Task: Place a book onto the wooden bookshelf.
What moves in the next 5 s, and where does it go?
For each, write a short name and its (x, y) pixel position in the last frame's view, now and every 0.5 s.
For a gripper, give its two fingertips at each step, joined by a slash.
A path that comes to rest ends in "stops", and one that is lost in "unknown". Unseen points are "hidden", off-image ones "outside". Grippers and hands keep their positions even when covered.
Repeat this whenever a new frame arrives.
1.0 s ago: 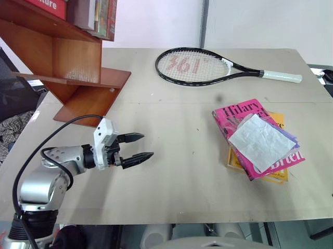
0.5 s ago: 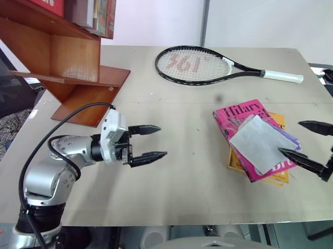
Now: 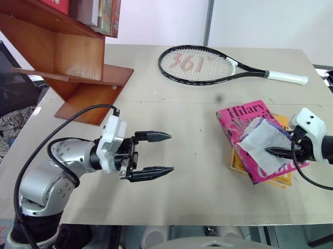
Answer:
purple tissue pack with white tissue: (268, 144) (310, 136) (328, 147) (324, 147) stops
pink book: (262, 141) (262, 141) (258, 139) (258, 139) (260, 140) (258, 139) (253, 138) (254, 138) (254, 138) (259, 139) (247, 119)
left gripper: (172, 136)/(174, 169) (190, 128)/(192, 161) (201, 129)/(202, 162) (192, 133)/(194, 161) (191, 133)/(194, 160) (182, 131)/(185, 159) (182, 128)/(186, 157) (186, 132)/(194, 150) (217, 137)/(222, 137) (231, 141)/(239, 134) (229, 123)/(234, 117)
right gripper: (266, 148)/(264, 150) (322, 134)/(321, 136) (328, 145)/(327, 147) (327, 142)/(303, 159) (300, 142)/(297, 144) (278, 143)/(275, 136) (274, 142)/(271, 137) (330, 147)/(305, 168) (332, 149)/(324, 171) outside (328, 142)/(319, 169)

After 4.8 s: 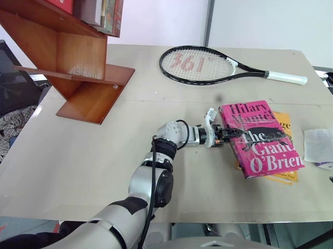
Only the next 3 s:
pink book: (260, 139) (228, 91) (170, 51) (121, 52) (74, 63) (55, 69) (55, 70)
left gripper: (239, 137)/(245, 132) (214, 100)/(217, 96) (146, 41)/(148, 56) (117, 43)/(117, 59) (96, 61)/(95, 72) (86, 69)/(86, 92) (125, 105)/(133, 125)
right gripper: (332, 153)/(329, 178) (321, 126)/(304, 155) (298, 111)/(283, 138) (286, 108)/(274, 136) (278, 107)/(268, 137) (272, 99)/(264, 131) (288, 123)/(274, 149)

